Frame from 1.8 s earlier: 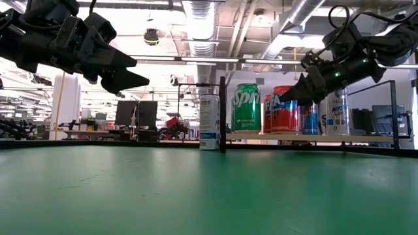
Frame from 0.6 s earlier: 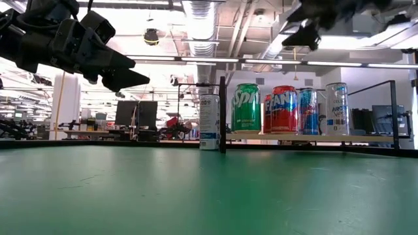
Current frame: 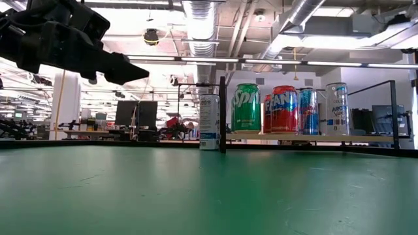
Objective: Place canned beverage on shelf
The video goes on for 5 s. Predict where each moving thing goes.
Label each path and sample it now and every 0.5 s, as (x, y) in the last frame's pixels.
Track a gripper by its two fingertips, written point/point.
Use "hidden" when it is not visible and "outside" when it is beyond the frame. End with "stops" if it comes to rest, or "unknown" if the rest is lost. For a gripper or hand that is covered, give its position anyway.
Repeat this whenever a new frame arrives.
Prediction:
blue Red Bull can: hidden hidden hidden hidden hidden hidden hidden (325, 78) (315, 91) (321, 97) (325, 102)
robot's left gripper: (150, 72)/(130, 62) (147, 69)/(118, 56) (146, 70)/(117, 54) (146, 70)/(117, 53) (146, 70)/(117, 53) (146, 69)/(117, 54) (145, 69)/(114, 53) (144, 72)/(112, 57) (146, 74)/(118, 60) (149, 76)/(129, 63) (151, 74)/(136, 61)
robot's right gripper: outside outside outside outside outside outside outside (324, 51)/(332, 59) (318, 65)/(324, 70) (327, 76)/(329, 80) (332, 79)/(328, 81)

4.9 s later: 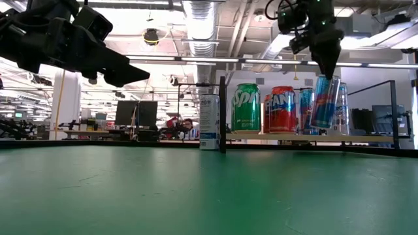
robot's left gripper: (151, 74)/(134, 61) (152, 73)/(137, 59) (152, 73)/(138, 57) (153, 72)/(141, 56) (153, 72)/(141, 56) (153, 72)/(141, 56) (153, 72)/(141, 56) (153, 72)/(141, 56) (153, 72)/(141, 56) (153, 72)/(140, 57) (160, 77)/(164, 67)
robot's right gripper: (332, 80)/(329, 81) (335, 79)/(326, 81) (341, 83)/(328, 85) (341, 82)/(326, 84) (337, 83)/(322, 85) (337, 83)/(322, 85) (337, 83)/(323, 85) (336, 84)/(322, 85) (337, 84)/(320, 85) (335, 83)/(318, 82) (332, 73)/(319, 70)

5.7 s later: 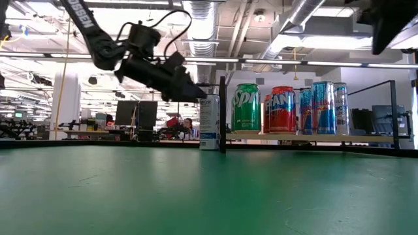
white Celsius can: (210, 122) (210, 122) (210, 122) (201, 103) (187, 63) (176, 32) (174, 35) (186, 41) (248, 63) (311, 86) (323, 100)
robot's left gripper: (197, 100)/(206, 96) (201, 100)/(212, 99) (204, 104)/(215, 102) (194, 91)/(198, 88) (183, 12)/(176, 2) (182, 6)/outside (181, 8)/outside (180, 8)/outside (235, 21)/(228, 10) (316, 50)/(314, 42) (323, 70)/(320, 62)
robot's right gripper: (378, 55)/(378, 55) (393, 54)/(393, 54) (393, 54)/(393, 54) (392, 54)/(391, 54) (359, 77)/(359, 77) (332, 95)/(332, 95) (328, 101)/(328, 101) (327, 102)/(326, 102) (342, 71)/(341, 71) (373, 48)/(373, 49) (377, 47)/(377, 48)

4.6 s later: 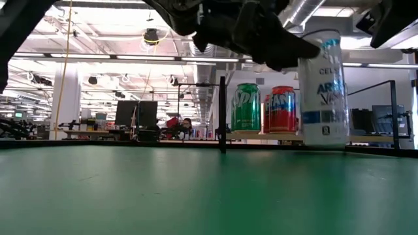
white Celsius can: (323, 90) (323, 101) (321, 105) (320, 105) (320, 105) (319, 105) (339, 96) (361, 86) (361, 90) (358, 97) (357, 102)
robot's left gripper: (322, 54)/(320, 46) (323, 71)/(320, 61) (301, 54)/(295, 37) (218, 50)/(209, 37) (186, 45)/(182, 35) (185, 45)/(182, 37) (185, 47)/(183, 40) (185, 48)/(183, 41) (183, 46)/(182, 38) (181, 45)/(180, 36) (179, 44)/(178, 34)
robot's right gripper: (377, 47)/(376, 47) (376, 49)/(376, 49) (360, 27)/(355, 32) (336, 6)/(317, 33) (325, 32)/(303, 57) (327, 58)/(306, 76) (328, 60)/(314, 72) (367, 52)/(359, 58) (362, 68)/(358, 68) (355, 74)/(352, 74) (351, 80)/(350, 83)

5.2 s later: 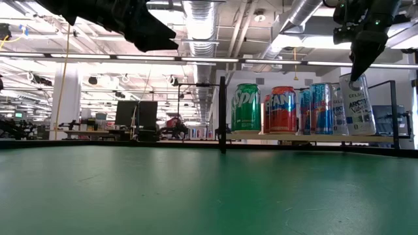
robot's left gripper: (179, 45)/(177, 36) (179, 45)/(177, 36) (179, 44)/(178, 34) (167, 21)/(164, 8) (152, 28)/(144, 13) (138, 70)/(135, 59) (123, 73)/(123, 71) (116, 80)/(116, 80) stops
robot's right gripper: (351, 82)/(350, 84) (352, 81)/(351, 84) (355, 83)/(355, 82) (324, 28)/(320, 45) outside (303, 48)/(303, 48) (313, 72)/(313, 72) (313, 82)/(312, 84) (315, 92)/(315, 94) stops

